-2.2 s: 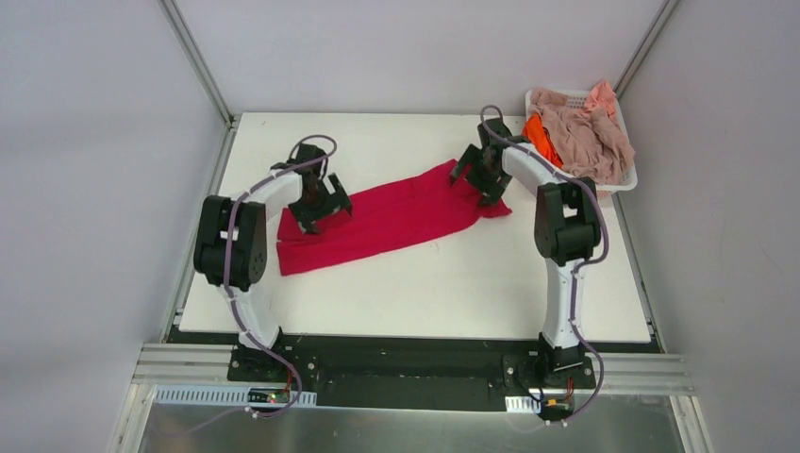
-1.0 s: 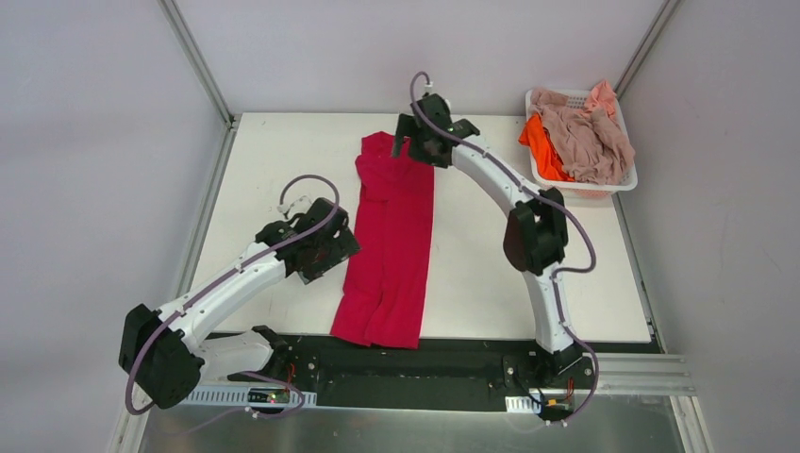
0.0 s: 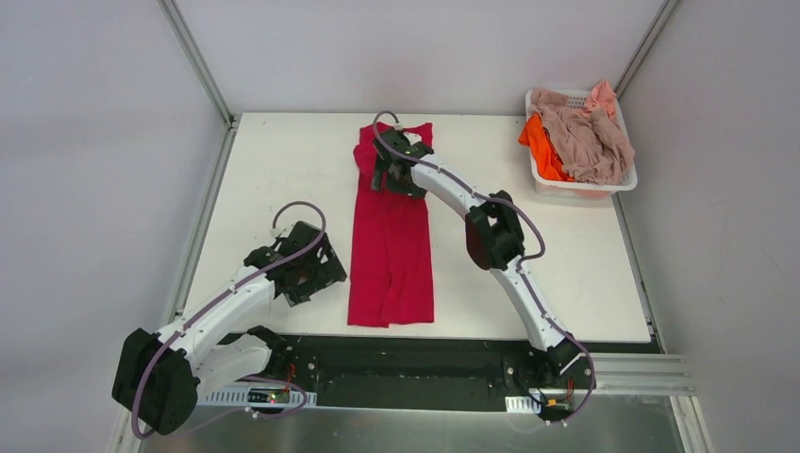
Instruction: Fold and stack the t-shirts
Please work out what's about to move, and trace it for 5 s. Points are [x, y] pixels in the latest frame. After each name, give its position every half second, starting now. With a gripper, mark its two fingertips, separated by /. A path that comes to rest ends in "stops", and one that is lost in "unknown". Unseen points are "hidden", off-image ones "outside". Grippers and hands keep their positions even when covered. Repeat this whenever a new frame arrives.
red t-shirt: [392, 225] [392, 225] [392, 225] [393, 227] [396, 235] [396, 222] [396, 207] [396, 200] stops
robot's left gripper: [311, 295]/[343, 278] [330, 321]/[358, 309] [347, 318]/[354, 315] [355, 314]/[355, 314] [362, 330]/[362, 330] [368, 308]/[368, 308] [365, 247]/[365, 247] [362, 216]/[362, 216] [363, 209]/[363, 209] [353, 212]/[376, 203] [335, 221]/[366, 207]
robot's right gripper: [383, 191]/[414, 196] [382, 210]/[418, 213] [420, 312]/[445, 319] [425, 313]/[433, 316] [430, 335]/[430, 335] [429, 304]/[429, 304] [428, 239]/[428, 239] [428, 212]/[428, 212] [429, 202]/[429, 202] [428, 194]/[438, 200] [415, 194]/[440, 208]

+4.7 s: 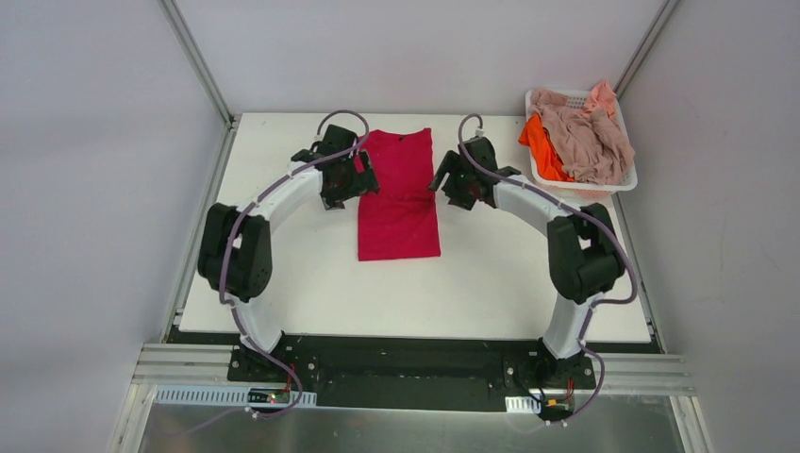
red t-shirt: [398, 195] [398, 195] [398, 195] [398, 195] [398, 195] [398, 197] [400, 218] [405, 248] [407, 246] [408, 242] [408, 239]
robot's left gripper: [346, 204]/[377, 192] [327, 251]/[359, 237] [325, 256]/[356, 241] [348, 261]/[363, 253] [365, 257]/[366, 256] [366, 256]/[366, 256] [363, 274]/[363, 274] [350, 286]/[350, 286] [359, 235]/[359, 235] [367, 206]/[367, 206] [372, 202]/[372, 202]
robot's right gripper: [429, 187]/[450, 200] [395, 205]/[420, 218] [404, 172]/[428, 186] [434, 238]/[459, 255] [429, 253]/[447, 265] [437, 253]/[438, 254] [435, 274]/[435, 274] [437, 300]/[437, 300] [451, 257]/[451, 257] [457, 227]/[457, 227] [453, 216]/[453, 216]

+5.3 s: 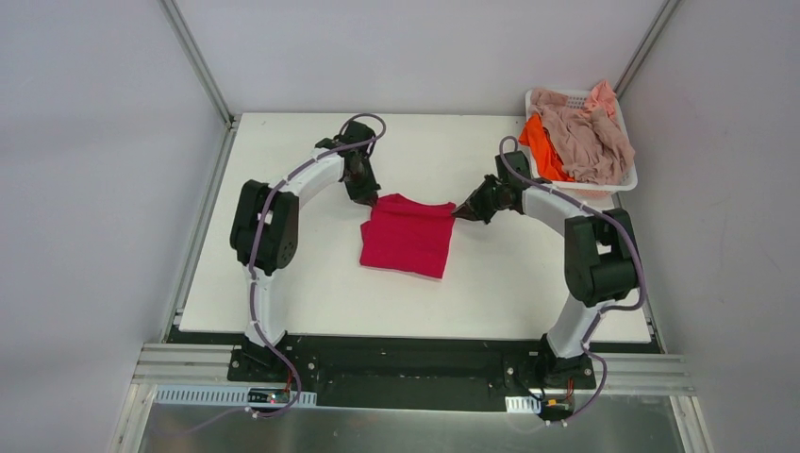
red t-shirt: [409, 235] [409, 234] [410, 233] [411, 231] [411, 229] [412, 229] [403, 224] [361, 199] [319, 174] [284, 154] [275, 151]
robot's left gripper: [374, 202]/[375, 202] [361, 200]/[391, 189] [389, 204]/[417, 192] [385, 203]/[412, 189] [364, 200]/[394, 186] [366, 233]/[389, 225] [388, 230]/[390, 230] [359, 212]/[360, 212] [297, 166]/[297, 166] [254, 150]/[255, 150] [245, 149]/[245, 149]
robot's right gripper: [454, 213]/[454, 213] [451, 189]/[471, 212] [427, 194]/[447, 217] [425, 188]/[446, 209] [452, 184]/[477, 204] [480, 224]/[507, 245] [484, 226]/[512, 247] [494, 230]/[523, 249] stops

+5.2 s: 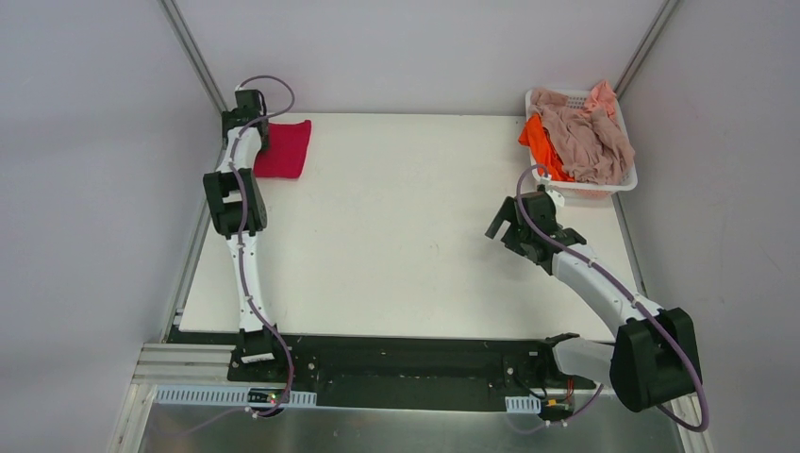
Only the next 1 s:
robot's left gripper: [231, 146]/[254, 147] [186, 104]/[224, 99] [250, 205]/[286, 187]

